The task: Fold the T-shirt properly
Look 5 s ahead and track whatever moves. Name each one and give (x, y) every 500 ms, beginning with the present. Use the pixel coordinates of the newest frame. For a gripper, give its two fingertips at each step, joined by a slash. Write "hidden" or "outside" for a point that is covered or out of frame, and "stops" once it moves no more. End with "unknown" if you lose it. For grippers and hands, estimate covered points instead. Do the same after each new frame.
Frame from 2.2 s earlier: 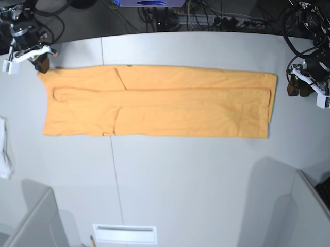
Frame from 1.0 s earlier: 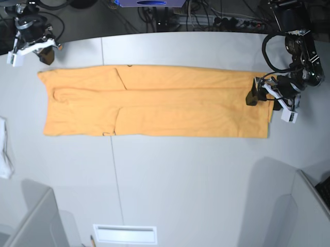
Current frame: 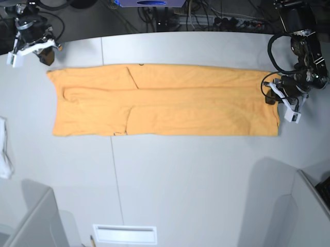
orange T-shirt: (165, 100) (163, 101) (152, 101) (140, 101) (135, 101) stops
robot's left gripper: (267, 103)/(266, 102) (264, 112)/(262, 111) (232, 102)/(230, 101) (184, 101)/(182, 100) (166, 100)/(165, 99) (163, 103)/(161, 102) (161, 107)/(159, 106) (154, 102)/(153, 101) (149, 100)/(136, 93) (129, 99)/(117, 89) (247, 85)/(246, 85)
robot's right gripper: (46, 67)/(46, 67) (46, 70)/(46, 70) (46, 72)/(46, 72) (46, 72)/(46, 72) (46, 73)/(45, 73) (46, 75)/(46, 75) (48, 77)/(48, 77) (48, 78)/(48, 78) (48, 77)/(48, 77) (48, 77)/(48, 77) (48, 100)/(48, 100)

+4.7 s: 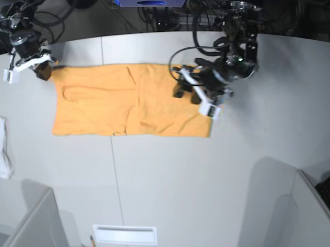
orange T-shirt: (133, 100) (133, 100) (133, 100) (133, 100) (133, 100) (133, 100) (132, 101) (132, 103) (139, 104) (146, 106) (154, 108)
robot's left gripper: (184, 101)/(170, 95) (269, 76)/(269, 76) (283, 72)/(283, 72) (283, 70)/(283, 70) (283, 68)/(283, 68) (273, 73)/(273, 73) (241, 89)/(241, 89) (209, 85)/(209, 85) (230, 94)/(229, 94) (220, 94)/(220, 94) (205, 103)/(205, 103)
robot's right gripper: (44, 82)/(44, 82) (57, 113)/(48, 108) (51, 119)/(47, 111) (56, 109)/(49, 102) (74, 106)/(67, 100) (80, 105)/(74, 100) (77, 100)/(76, 99) (68, 118)/(67, 117) (82, 127)/(80, 126) (115, 135)/(113, 135) (155, 132)/(153, 133)

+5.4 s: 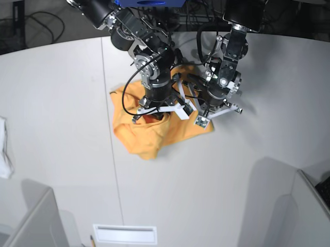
orange T-shirt: (159, 109) (164, 110) (165, 111) (166, 110) (166, 110) (167, 110) (167, 110) (167, 110) (168, 113) (171, 118) (171, 119)
robot's left gripper: (201, 105)/(201, 105) (201, 105)/(201, 105) (229, 95)/(229, 95) (290, 91)/(289, 91) (298, 86)/(298, 87) (310, 79)/(310, 79) stops
robot's right gripper: (165, 121)/(164, 123) (179, 119)/(177, 121) (194, 117)/(180, 127) (190, 118)/(172, 130) (181, 128)/(181, 128) (161, 129)/(161, 129) (186, 124)/(186, 124) (229, 140)/(229, 141) (179, 120)/(179, 120) (181, 121)/(181, 121) (192, 149)/(192, 149)

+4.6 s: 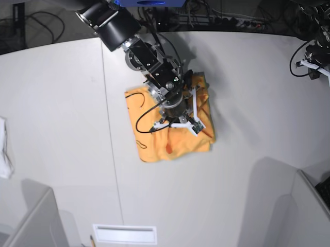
orange T-shirt: (171, 119) (171, 119) (171, 119) (172, 119) (172, 118) (172, 118) (172, 118) (172, 118) (167, 115) (150, 101) (146, 87)
robot's left gripper: (311, 78)/(311, 78) (308, 79)/(308, 79) (308, 79)/(308, 79) (300, 85)/(300, 85) (299, 87)/(298, 88) (255, 104)/(253, 104) (215, 111)/(199, 117) (218, 113)/(198, 120) (191, 108)/(188, 109) (170, 104)/(167, 101) (160, 104)/(161, 101)
robot's right gripper: (184, 127)/(184, 127) (199, 158)/(198, 158) (197, 167)/(197, 167) (189, 113)/(189, 113) (190, 86)/(190, 86) (129, 89)/(129, 89) (118, 66)/(118, 66) (119, 63)/(119, 63) (103, 66)/(103, 66) (66, 64)/(66, 64) (57, 51)/(57, 51)

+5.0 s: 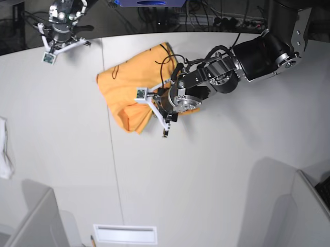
orange T-shirt: (146, 87) (141, 85) (136, 83) (136, 86) (136, 90) (137, 94) stops
robot's left gripper: (160, 105)/(161, 101) (147, 100)/(149, 96) (139, 102)/(140, 98) (144, 108)/(145, 104) (140, 115)/(142, 111) (123, 146)/(127, 120) (171, 159)/(165, 142) (240, 95)/(240, 94) (244, 9)/(244, 9) outside outside
robot's right gripper: (56, 53)/(56, 53) (59, 57)/(59, 57) (58, 57)/(58, 57) (56, 56)/(56, 56) (64, 59)/(64, 59) (67, 57)/(67, 57) (55, 58)/(55, 58) (26, 49)/(26, 49) (51, 3)/(51, 3) outside outside

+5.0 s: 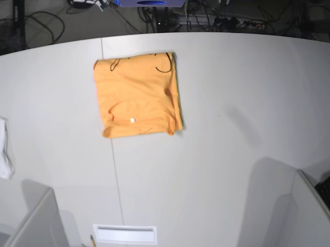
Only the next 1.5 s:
robot's right gripper: outside (104, 2)/(103, 2) outside outside

